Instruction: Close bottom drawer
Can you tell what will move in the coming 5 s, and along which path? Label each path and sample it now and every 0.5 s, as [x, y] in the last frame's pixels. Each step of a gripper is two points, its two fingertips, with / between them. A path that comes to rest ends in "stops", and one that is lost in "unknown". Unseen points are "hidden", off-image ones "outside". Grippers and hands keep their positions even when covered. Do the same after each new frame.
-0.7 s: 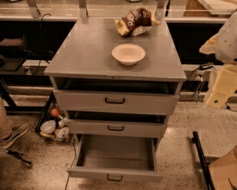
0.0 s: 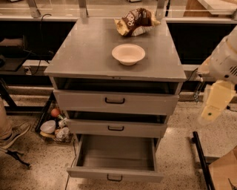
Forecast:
robot gripper with yellow fingers: [203, 124]/[200, 116] [192, 143]/[190, 135] [182, 161]/[180, 154] [172, 174]/[170, 168] [163, 178]/[162, 173] [156, 184]/[155, 180] [149, 189]/[148, 189] [147, 189]/[146, 189] [146, 189]/[144, 189] [146, 189]/[146, 187] [148, 187]/[149, 181]

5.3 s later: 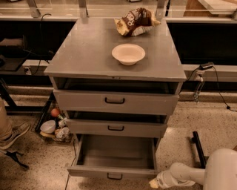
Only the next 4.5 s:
gray drawer with black handle: [116, 157] [116, 155] [116, 151] [116, 147] [116, 147] [116, 145] [117, 142] [117, 140] stops
robot gripper with yellow fingers: [149, 183]/[151, 178] [145, 179]/[148, 175] [140, 175]/[143, 170] [132, 167]/[135, 163] [131, 165]/[134, 161] [131, 161]/[134, 157] [132, 155]/[134, 151] [133, 151]/[135, 147] [135, 147]/[137, 144] [139, 148]/[142, 144]

